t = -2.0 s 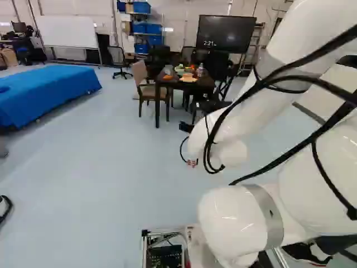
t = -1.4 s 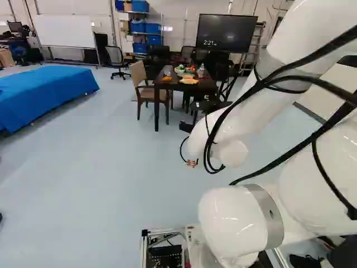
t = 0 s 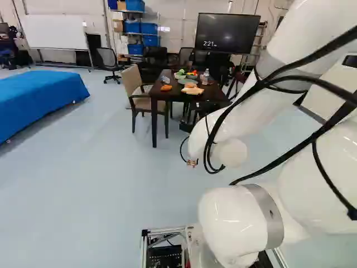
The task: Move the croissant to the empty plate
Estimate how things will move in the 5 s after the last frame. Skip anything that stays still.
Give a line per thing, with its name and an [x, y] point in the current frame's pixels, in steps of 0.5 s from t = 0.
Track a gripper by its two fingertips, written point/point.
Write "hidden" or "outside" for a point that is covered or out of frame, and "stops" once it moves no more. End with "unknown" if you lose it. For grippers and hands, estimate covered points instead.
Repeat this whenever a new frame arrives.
orange-brown croissant: [166, 88] [176, 91] [180, 95] [183, 98] [186, 102] [184, 105] [178, 109] [181, 112] [183, 114] [183, 117] [184, 119]

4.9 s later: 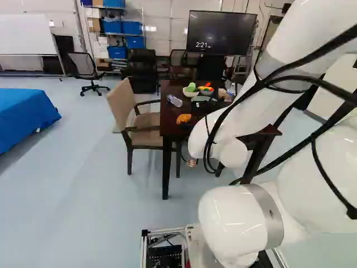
orange-brown croissant: [184, 119] [186, 121] [187, 123] stops
robot's right gripper: [184, 123]/[208, 123] [184, 123]/[208, 123] [184, 123]/[208, 123] [184, 121]/[208, 120] [183, 111]/[206, 111] [179, 108]/[202, 109] [175, 110]/[197, 111] [173, 110]/[194, 112] [174, 112]/[195, 116] [180, 114]/[202, 120] [185, 112]/[207, 121]

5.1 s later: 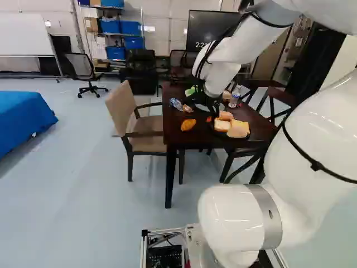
robot's right gripper: [186, 112]/[207, 121] [187, 115]/[208, 125] [187, 111]/[207, 122] [185, 113]/[204, 123] [181, 116]/[200, 125] [181, 116]/[200, 125] [182, 114]/[199, 127] [183, 114]/[198, 128] stops

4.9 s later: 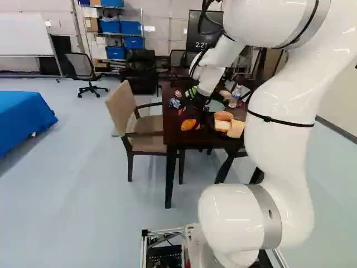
orange-brown croissant: [189, 125] [189, 125] [189, 125] [188, 124] [187, 124] [187, 124] [186, 124] [187, 122] [187, 118] [191, 111] [196, 103]
robot's right gripper: [181, 116]/[197, 130] [180, 116]/[196, 130] [180, 116]/[196, 129] [181, 117]/[195, 129] [182, 119]/[193, 128] [182, 120]/[192, 128] [183, 121]/[191, 128] [183, 120]/[191, 127] [184, 115]/[192, 122] [189, 108]/[196, 115] [194, 100]/[201, 107]

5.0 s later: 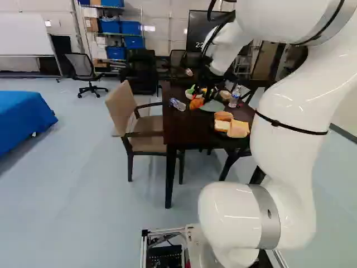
orange-brown croissant: [196, 103] [202, 98] [205, 97] [206, 97] [207, 98] [206, 102] [205, 104] stops
robot's right gripper: [194, 100]/[201, 107] [200, 95]/[206, 102] [204, 93]/[210, 100] [207, 92]/[213, 99] [206, 95]/[211, 101] [203, 98]/[208, 103] [201, 96]/[211, 107] [201, 94]/[212, 106] [202, 89]/[213, 102] [203, 85]/[214, 97] [202, 84]/[213, 97]

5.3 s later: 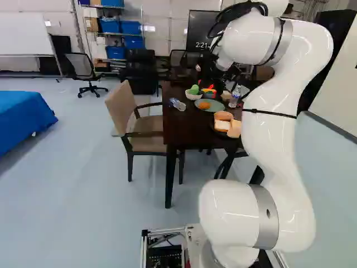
robot's right gripper: [200, 85]/[212, 99] [198, 88]/[212, 101] [200, 92]/[216, 105] [198, 95]/[216, 106] [194, 95]/[214, 103] [194, 94]/[215, 101] [195, 96]/[217, 103] [194, 97]/[216, 103] [192, 99]/[214, 105] [190, 102]/[212, 108] [187, 108]/[209, 112]

